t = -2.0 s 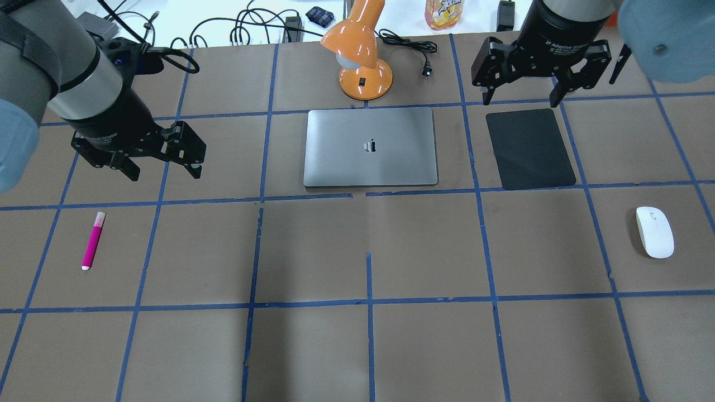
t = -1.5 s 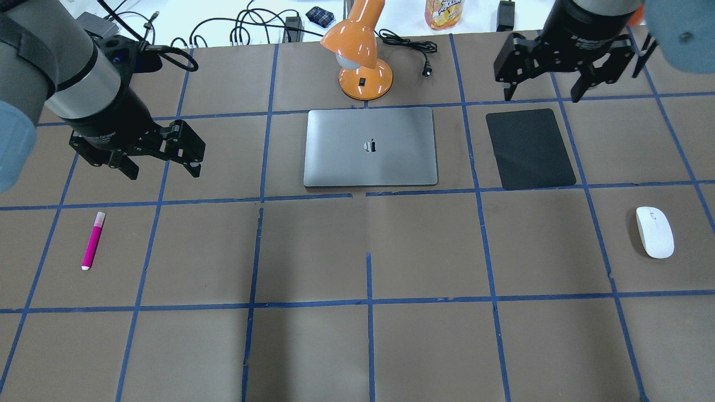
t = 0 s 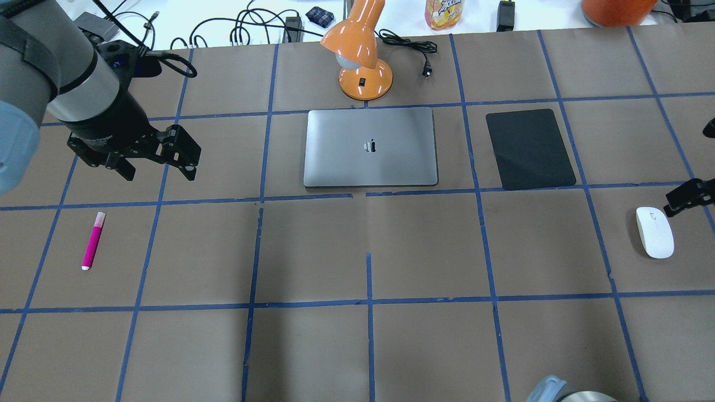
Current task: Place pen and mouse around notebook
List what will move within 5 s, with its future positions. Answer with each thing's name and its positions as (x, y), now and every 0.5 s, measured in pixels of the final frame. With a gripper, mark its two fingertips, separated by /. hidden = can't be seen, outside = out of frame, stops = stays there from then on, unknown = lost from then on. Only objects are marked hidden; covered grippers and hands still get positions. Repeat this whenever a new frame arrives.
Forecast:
pink pen: (93, 241) (93, 241) (93, 241) (93, 241) (93, 241) (93, 241) (93, 241) (93, 241) (93, 241) (90, 238) (82, 227)
white computer mouse: (655, 232) (655, 232) (655, 232) (656, 222) (658, 209) (581, 159) (538, 147) (528, 146) stops
robot's left gripper: (133, 176)/(189, 175) (93, 186)/(147, 179) (40, 205)/(92, 193) (32, 218)/(78, 211) (48, 225)/(89, 224) (55, 234)/(92, 233) (68, 238)/(98, 238) (74, 240)/(100, 239) (79, 242)/(102, 241) (86, 241)/(97, 240) (82, 229)/(88, 229)
robot's right gripper: (672, 213)/outside (648, 233)/(690, 232) (645, 234)/(685, 233) (651, 233)/(678, 233) (649, 209)/(678, 209) (576, 158)/(603, 159) (527, 144)/(552, 145) (523, 143)/(548, 144) (523, 130)/(564, 132) (516, 107)/(567, 111) (521, 100)/(586, 106)

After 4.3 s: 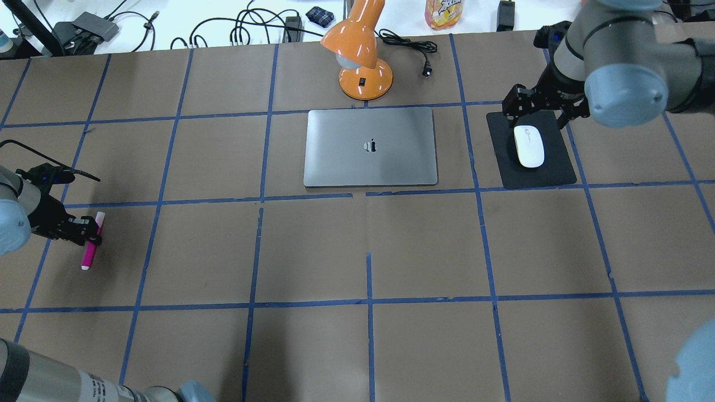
pink pen: (93, 241) (85, 231) (103, 213) (136, 191) (194, 180) (249, 184) (305, 194) (339, 210) (360, 219) (367, 224) (371, 227)
robot's left gripper: (85, 241)/(98, 241) (85, 235)/(92, 235) (96, 205)/(103, 205) (148, 191)/(155, 189) (195, 184)/(201, 180) (253, 183)/(258, 178) (304, 198)/(308, 192) (338, 215)/(340, 208) (358, 224)/(360, 217) (367, 228)/(368, 221) (370, 231)/(374, 217)
robot's right gripper: (517, 113)/(565, 116) (519, 99)/(580, 106) (519, 100)/(585, 107) (500, 89)/(564, 94) (496, 92)/(560, 97) (494, 93)/(558, 97) (494, 95)/(557, 99) stops

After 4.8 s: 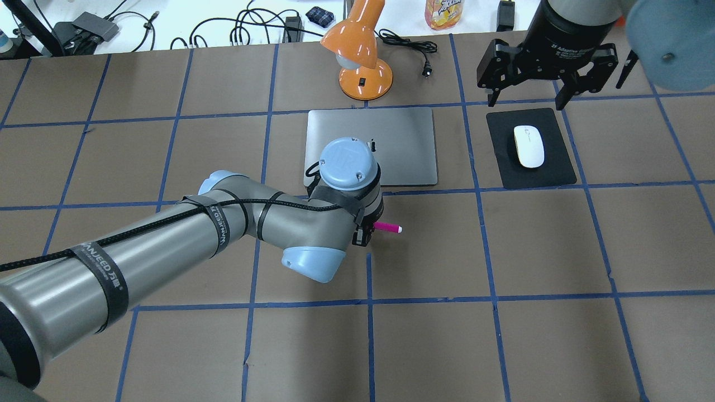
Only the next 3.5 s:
robot's left gripper: (370, 230)/(372, 221) (357, 226)/(368, 198) (306, 202)/(330, 169) (249, 172)/(283, 145) (180, 149)/(226, 132) (122, 145)/(177, 139) (132, 161)/(189, 155) (142, 173)/(199, 168)

